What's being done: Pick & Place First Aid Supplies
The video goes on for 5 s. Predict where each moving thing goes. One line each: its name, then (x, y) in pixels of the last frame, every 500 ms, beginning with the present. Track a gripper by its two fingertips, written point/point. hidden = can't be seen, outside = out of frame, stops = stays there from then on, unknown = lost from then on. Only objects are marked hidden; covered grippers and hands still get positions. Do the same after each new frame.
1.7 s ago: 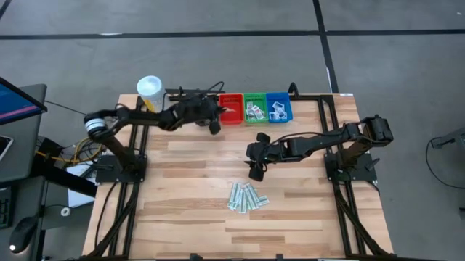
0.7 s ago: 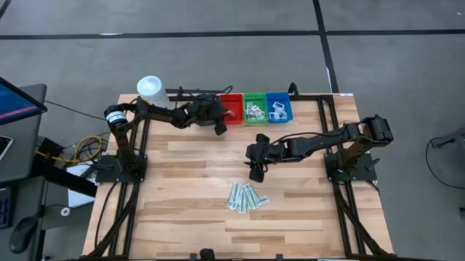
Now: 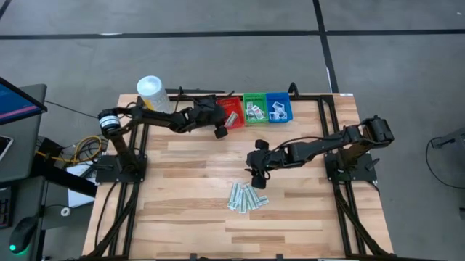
wrapped adhesive bandage: (253, 193) (253, 193) (253, 193) (253, 193) (253, 193) (254, 194) (254, 191) (252, 176) (254, 163) stops
wrapped adhesive bandage: (249, 197) (249, 197) (249, 197) (249, 197) (249, 197) (249, 197) (250, 194) (248, 181) (248, 171) stops
robot's left gripper: (227, 112)/(229, 117) (222, 131)/(222, 137) (221, 149)/(220, 155) (222, 156)/(221, 162) stops
robot's right gripper: (245, 170)/(246, 163) (250, 188)/(250, 181) (248, 188)/(247, 181) (241, 181)/(241, 175) (244, 185)/(243, 179) (247, 187)/(246, 181) (250, 184)/(250, 178) (252, 165)/(253, 160) (255, 158)/(255, 157) (253, 152)/(253, 152) (253, 159)/(254, 156)

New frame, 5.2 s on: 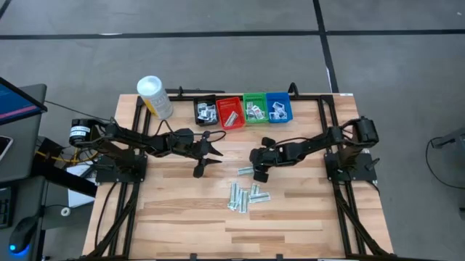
wrapped adhesive bandage: (256, 162) (254, 162) (254, 162) (254, 162) (254, 162) (256, 164) (255, 165) (252, 163) (246, 163) (239, 164) (231, 165)
wrapped adhesive bandage: (247, 171) (244, 170) (244, 170) (244, 170) (244, 170) (244, 170) (242, 170) (237, 170) stops
robot's right gripper: (254, 162)/(255, 157) (254, 163)/(255, 160) (254, 160)/(254, 160) (253, 163)/(255, 157) (257, 174)/(257, 165) (259, 174)/(259, 170) (259, 173)/(259, 173) (256, 167)/(256, 167) (245, 166)/(245, 166) (242, 169)/(242, 169) (236, 169)/(236, 169)

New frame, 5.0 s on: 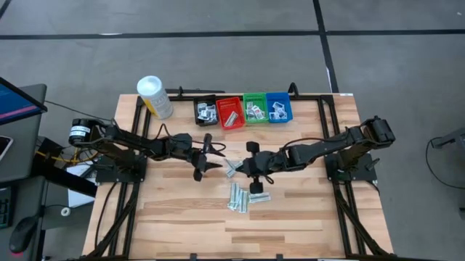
wrapped adhesive bandage: (231, 165) (228, 165) (226, 166) (226, 165) (226, 155) (226, 129) (227, 109) (229, 107) (229, 113) stops
robot's left gripper: (225, 157)/(222, 165) (225, 156)/(222, 165) (224, 160)/(224, 161) (224, 162)/(224, 162) (224, 156)/(224, 156) (224, 131)/(224, 131) (223, 111)/(223, 111) (226, 107)/(226, 107) (225, 105)/(227, 109) (231, 118)/(232, 124) (224, 154)/(223, 160)
robot's right gripper: (236, 169)/(236, 169) (232, 168)/(232, 168) (232, 169)/(232, 169) (232, 169)/(232, 168) (238, 170)/(237, 162) (247, 168)/(246, 161) (254, 160)/(255, 154) (255, 162)/(256, 156) (254, 162)/(255, 156) (252, 168)/(253, 162) (253, 180)/(253, 174)

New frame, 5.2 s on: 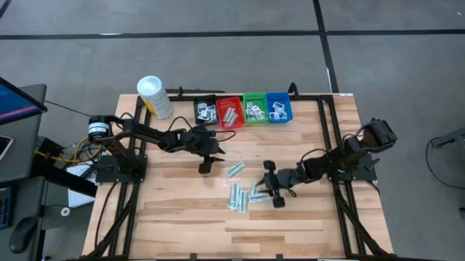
wrapped adhesive bandage: (259, 197) (259, 196) (259, 195) (259, 194) (254, 179) (251, 161) (250, 153) (248, 147) (245, 142) (242, 141) (241, 141)
robot's left gripper: (224, 154)/(223, 160) (226, 153)/(225, 159) (226, 155)/(225, 161) (226, 155)/(225, 161) (230, 156)/(229, 162) (234, 152)/(234, 158) (235, 146)/(236, 152) (235, 143)/(237, 149) (236, 141)/(237, 146) (237, 137)/(238, 143) (237, 138)/(238, 142)
robot's right gripper: (256, 191)/(255, 185) (263, 197)/(263, 192) (264, 194)/(264, 190) (264, 191)/(264, 191) (258, 177)/(258, 177) (255, 159)/(255, 159) (255, 151)/(255, 151) (253, 145)/(253, 145) (250, 140)/(250, 140) (246, 141)/(246, 141) (246, 141)/(246, 141)

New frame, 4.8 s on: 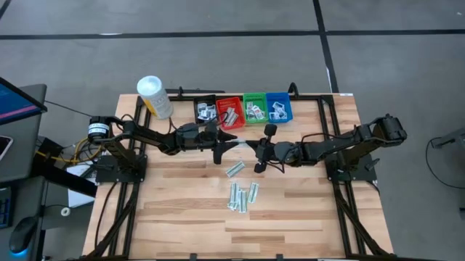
wrapped adhesive bandage: (241, 141) (242, 141) (238, 132) (233, 118) stops
wrapped adhesive bandage: (253, 193) (253, 193) (253, 193) (253, 193) (253, 193) (253, 193) (253, 193) (253, 193) (252, 192) (251, 189) (251, 169)
robot's left gripper: (237, 137)/(238, 143) (237, 140)/(237, 140) (236, 134)/(236, 134) (223, 110)/(223, 110) (225, 110)/(225, 110) (224, 111)/(224, 111) (223, 106)/(225, 111) (232, 140)/(231, 146) (231, 159)/(229, 165) (232, 160)/(231, 166) (235, 159)/(233, 165)
robot's right gripper: (246, 141)/(246, 141) (246, 141)/(246, 141) (246, 145)/(248, 138) (251, 148)/(254, 139) (249, 154)/(252, 145) (249, 159)/(251, 150) (249, 160)/(251, 150) (255, 185)/(254, 176) (251, 189)/(251, 183) (253, 185)/(253, 184) (252, 165)/(252, 165)

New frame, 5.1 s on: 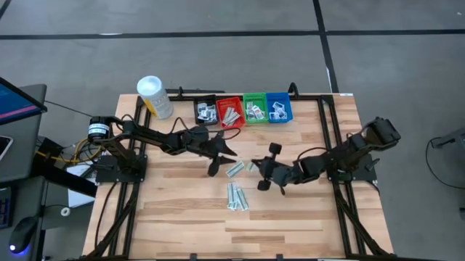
wrapped adhesive bandage: (251, 165) (243, 155) (240, 154) (238, 152) (237, 151) (231, 115) (231, 111) (231, 113) (232, 120) stops
robot's left gripper: (236, 156)/(235, 162) (238, 148)/(238, 154) (238, 151)/(238, 158) (238, 154)/(238, 158) (238, 152)/(238, 152) (231, 120)/(231, 120) (229, 108)/(229, 108) (230, 112)/(230, 113) (230, 112)/(232, 116) (224, 128)/(224, 132) (212, 158)/(211, 163)
robot's right gripper: (252, 161)/(252, 160) (245, 152)/(245, 152) (242, 148)/(242, 148) (239, 148)/(239, 148) (238, 151)/(239, 146) (244, 154)/(247, 143) (245, 151)/(248, 142) (244, 152)/(247, 145) (245, 155)/(247, 147) (243, 167)/(244, 159) (237, 172)/(237, 165)

